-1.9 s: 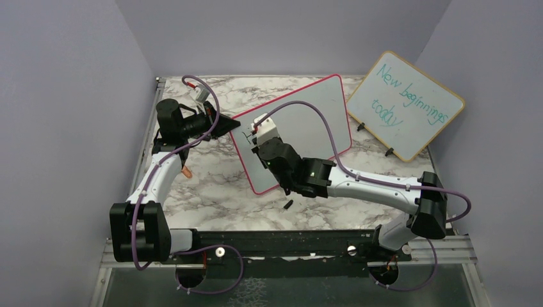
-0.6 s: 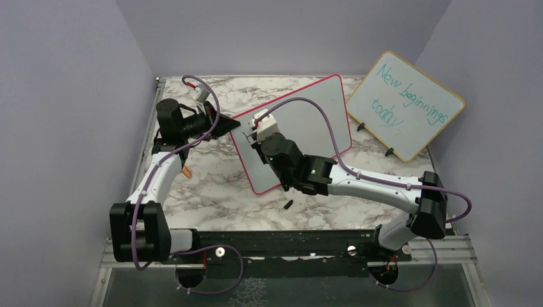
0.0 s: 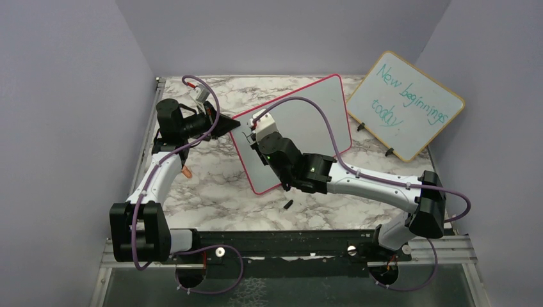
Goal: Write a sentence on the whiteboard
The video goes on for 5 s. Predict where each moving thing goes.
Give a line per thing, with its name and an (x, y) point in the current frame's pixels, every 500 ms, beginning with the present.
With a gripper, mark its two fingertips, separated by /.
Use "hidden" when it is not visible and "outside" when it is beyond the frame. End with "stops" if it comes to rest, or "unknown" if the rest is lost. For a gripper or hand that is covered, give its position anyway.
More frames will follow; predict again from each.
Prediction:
white marker pen: (255, 140) (257, 143) (257, 144) (263, 148) (267, 146) (266, 145) (264, 144) (263, 146) (264, 147) (266, 145) (266, 142)
robot's right gripper: (260, 140)/(263, 138) (263, 145)/(266, 143) (264, 147)/(266, 145) (266, 149)/(268, 148) (267, 143)/(270, 142) (267, 144)/(270, 143) (266, 143)/(269, 141) (267, 145)/(269, 143) (270, 147)/(272, 145) (271, 143)/(273, 142) (268, 142)/(271, 140)

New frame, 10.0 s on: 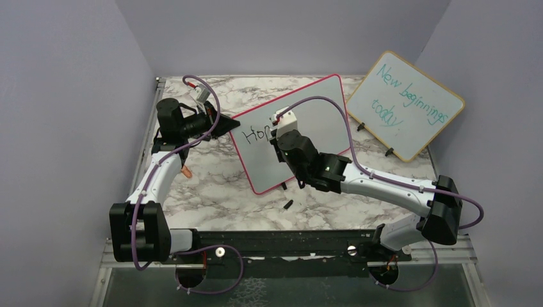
white marker pen: (275, 137) (276, 139) (275, 140) (280, 139) (282, 137) (284, 136) stops

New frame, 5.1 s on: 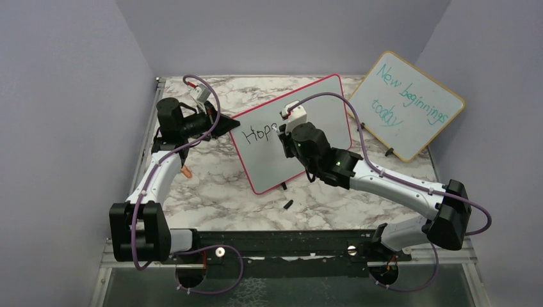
white marker pen: (283, 133) (283, 135) (287, 136) (292, 137) (302, 133) (303, 131) (301, 129) stops
robot's right gripper: (281, 135)/(283, 134) (282, 139)/(284, 138) (286, 139)/(289, 138) (289, 139)/(292, 138) (299, 132)/(302, 131) (301, 130)/(303, 129) (299, 127)/(302, 126) stops

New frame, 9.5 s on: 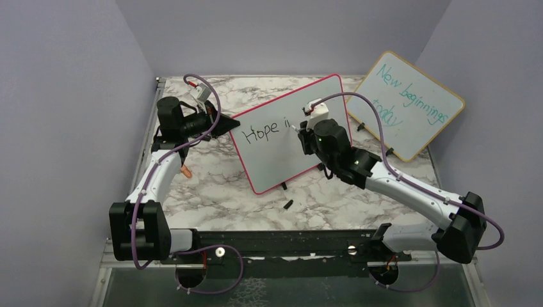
white marker pen: (302, 134) (302, 132) (302, 131) (302, 129) (303, 130) (304, 131) (305, 131) (311, 127) stops
robot's right gripper: (300, 133)/(303, 132) (298, 131)/(301, 130) (298, 131)/(300, 130) (300, 127)/(303, 126) (302, 129)/(304, 128) (303, 131)/(305, 130) (303, 130)/(306, 129) (310, 125)/(313, 124) (316, 121)/(319, 121) (315, 122)/(317, 121) (311, 124)/(314, 123)

